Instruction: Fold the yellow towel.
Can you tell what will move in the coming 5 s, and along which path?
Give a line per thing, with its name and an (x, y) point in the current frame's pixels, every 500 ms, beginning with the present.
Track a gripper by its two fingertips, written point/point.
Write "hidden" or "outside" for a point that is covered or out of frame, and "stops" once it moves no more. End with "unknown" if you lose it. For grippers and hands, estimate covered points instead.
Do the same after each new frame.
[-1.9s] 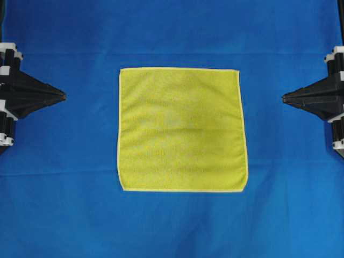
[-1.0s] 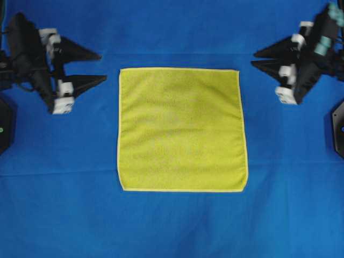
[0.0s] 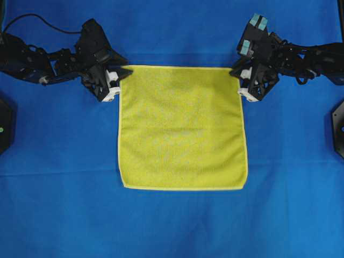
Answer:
yellow towel: (182, 128) (182, 128) (182, 128) (183, 145) (184, 155) (183, 158) (183, 160) (183, 160) (182, 159) (182, 158) (184, 144)
robot's left gripper: (125, 62)/(131, 74) (128, 64)/(129, 68) (131, 67)/(132, 71) (132, 127)/(132, 131) (135, 173)/(134, 178) (134, 181)/(133, 185) (138, 167)/(130, 201) (138, 125)/(136, 154) (132, 120)/(132, 146) (126, 130)/(126, 135) (133, 126)/(133, 131)
robot's right gripper: (230, 76)/(237, 62) (232, 68)/(236, 59) (237, 70)/(241, 61) (241, 127)/(243, 117) (245, 171)/(246, 161) (242, 182)/(242, 171) (238, 194)/(239, 163) (234, 143)/(241, 115) (232, 139)/(240, 112) (236, 136)/(239, 127) (240, 127)/(243, 117)

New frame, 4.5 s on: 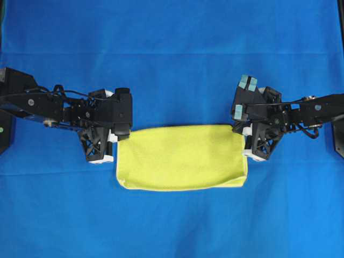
yellow towel: (182, 158) (184, 144) (186, 129) (190, 114) (196, 97) (208, 94) (225, 101) (223, 107) (207, 109) (205, 110) (196, 110)
robot's left gripper: (126, 130)/(126, 135) (133, 126)/(133, 131) (131, 115)/(131, 121) (143, 134)/(143, 140) (187, 145)/(186, 151) (200, 148)/(199, 154) (246, 160)/(245, 166) (211, 163)/(210, 168) (188, 165)/(188, 170) (190, 158)/(186, 181) (167, 146)/(161, 179)
robot's right gripper: (236, 136)/(239, 127) (240, 128)/(243, 117) (247, 112)/(250, 101) (246, 61)/(252, 51) (211, 22)/(217, 13) (201, 19)/(207, 9) (245, 30)/(252, 20) (210, 39)/(215, 29) (191, 46)/(195, 37) (187, 52)/(197, 31) (194, 51)/(208, 23)

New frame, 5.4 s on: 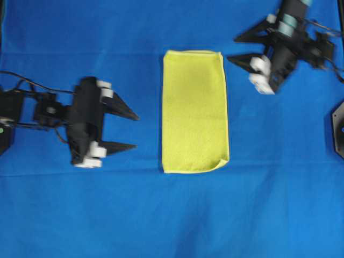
yellow towel: (195, 112) (195, 112) (195, 112) (195, 112) (194, 111) (193, 108) (194, 101) (194, 110) (194, 123) (193, 128) (193, 128)
robot's left gripper: (140, 115)/(136, 148) (113, 86)/(113, 120) (129, 75)/(132, 108) (157, 41)/(167, 67) (166, 42)/(176, 65) (170, 48)/(172, 53) (172, 40)/(174, 45) (175, 60)/(176, 66) (166, 119)/(166, 125) (161, 139)/(161, 144) (165, 133)/(162, 158)
robot's right gripper: (225, 63)/(238, 33) (257, 86)/(265, 56) (247, 67)/(259, 39) (218, 55)/(233, 30) (214, 67)/(228, 45) (218, 61)/(224, 53) (222, 48)/(227, 40) (225, 61)/(231, 52) (227, 114)/(231, 104) (222, 135)/(226, 125) (213, 151)/(221, 124)

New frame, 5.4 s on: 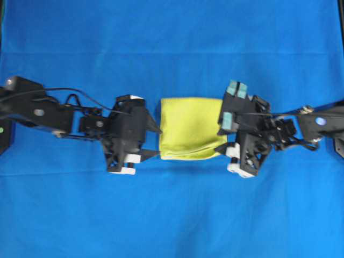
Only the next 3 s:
robot's left gripper: (165, 130)/(162, 155) (134, 105)/(132, 132) (79, 92)/(76, 121) (57, 89)/(55, 117) stops
robot's right gripper: (212, 156)/(219, 128) (236, 131)/(241, 97) (288, 109)/(293, 75) (295, 113)/(299, 81) stops

